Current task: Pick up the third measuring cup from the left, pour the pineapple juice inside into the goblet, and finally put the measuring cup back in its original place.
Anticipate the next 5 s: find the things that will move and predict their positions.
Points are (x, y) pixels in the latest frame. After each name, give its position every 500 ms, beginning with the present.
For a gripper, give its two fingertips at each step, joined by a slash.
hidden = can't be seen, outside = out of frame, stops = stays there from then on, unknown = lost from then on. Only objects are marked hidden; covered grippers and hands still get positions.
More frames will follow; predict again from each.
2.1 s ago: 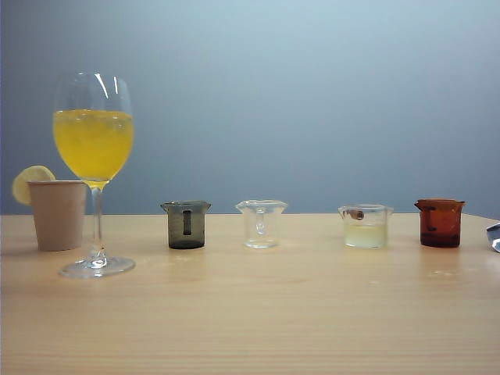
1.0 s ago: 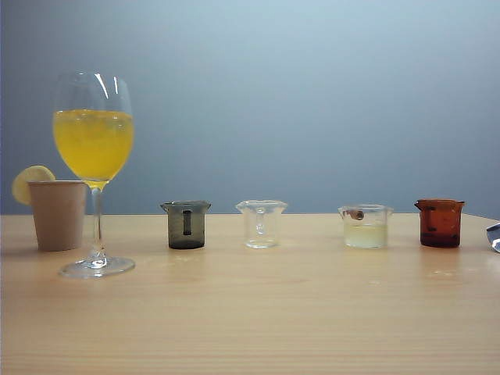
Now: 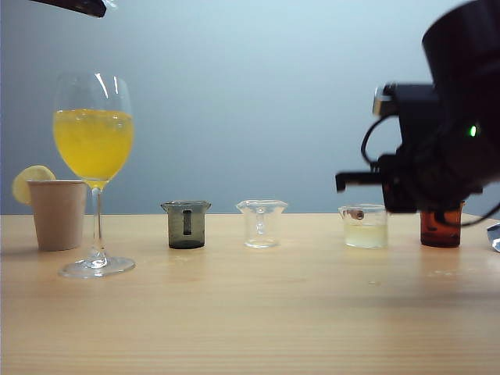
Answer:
clear measuring cup with wooden handle: (366, 226) (366, 226) (366, 226) (366, 226) (365, 224) (353, 200) (304, 119) (255, 46) (218, 33) (196, 46) (184, 41)
robot's left gripper: (119, 15)/(119, 15) (119, 15)/(119, 15) (118, 16)/(118, 16) (118, 16)/(118, 16) (118, 16)/(118, 16) (118, 16)/(118, 16) (118, 16)/(118, 16) outside outside outside outside
robot's right gripper: (383, 200)/(386, 200) (333, 229)/(397, 228) (337, 235)/(393, 235) (329, 232)/(383, 231) (339, 234)/(374, 234) (323, 209)/(357, 208) (271, 114)/(304, 118) (219, 49)/(254, 59) (162, 27)/(199, 41) (156, 53)/(193, 64) (150, 38)/(186, 48)

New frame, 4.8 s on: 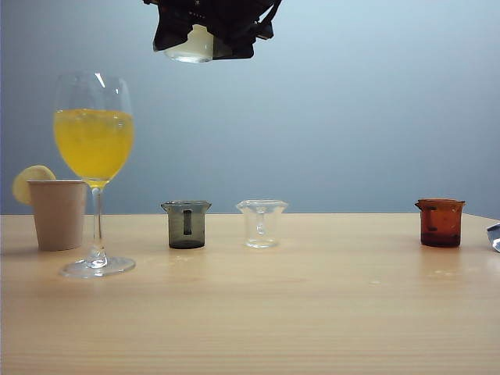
clear measuring cup with wooden handle: (190, 38) (172, 46) (156, 49) (149, 49) (151, 47) (145, 49) (138, 46) (131, 39) (124, 37) (121, 36) (122, 34)
robot's right gripper: (155, 39)/(192, 50) (134, 52)/(170, 59) (125, 62)/(159, 60) (115, 57)/(148, 55) (119, 58)/(153, 60) (114, 71)/(149, 73) (108, 58)/(139, 50) (106, 53)/(134, 39) (102, 61)/(126, 41) (105, 63)/(125, 38) (107, 64)/(124, 36)

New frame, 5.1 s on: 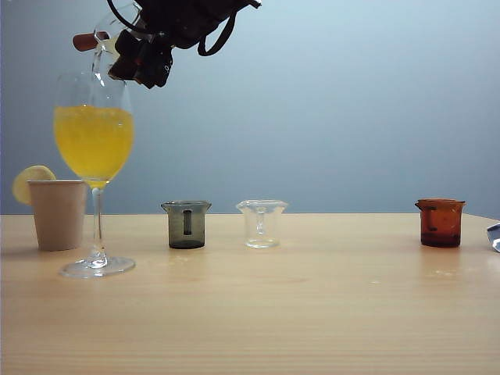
clear measuring cup with wooden handle: (122, 34) (123, 28) (117, 24) (117, 23) (116, 22) (116, 18) (117, 16) (116, 21) (114, 23) (113, 21) (109, 4)
robot's right gripper: (108, 65)/(124, 36) (111, 59)/(125, 27) (107, 57)/(118, 22) (107, 57)/(116, 20) (109, 58)/(114, 18) (110, 50)/(113, 9) (112, 44)/(110, 0) (110, 44)/outside (105, 41)/outside (104, 41)/outside (88, 18)/outside

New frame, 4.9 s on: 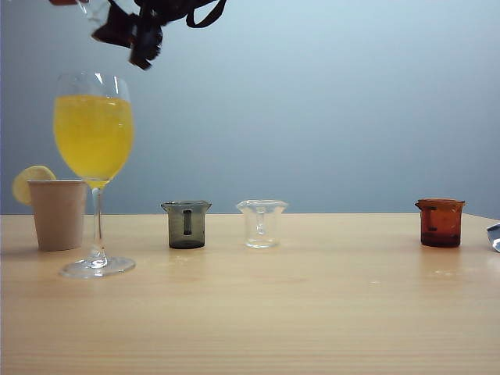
clear measuring cup with wooden handle: (105, 4) (141, 6) (222, 20) (335, 89) (353, 167) (344, 199) (345, 218) (345, 224) stops
robot's right gripper: (90, 23)/outside outside/(141, 5) (194, 24)/(227, 34) (310, 94)/(346, 97) (320, 175)/(357, 176) (316, 206)/(350, 204) (321, 232)/(355, 228) (323, 231)/(356, 228) (322, 234)/(356, 231) (317, 235)/(361, 233) (314, 235)/(367, 236)

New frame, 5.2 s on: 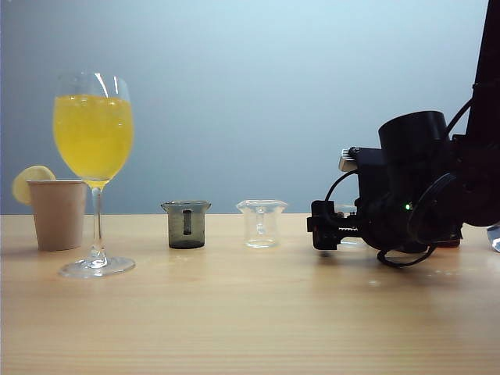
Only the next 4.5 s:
robot's right gripper: (315, 235)/(368, 237) (308, 223)/(359, 224) (316, 236)/(369, 239) (375, 171)/(379, 171) (463, 63)/(466, 64) outside outside outside outside outside

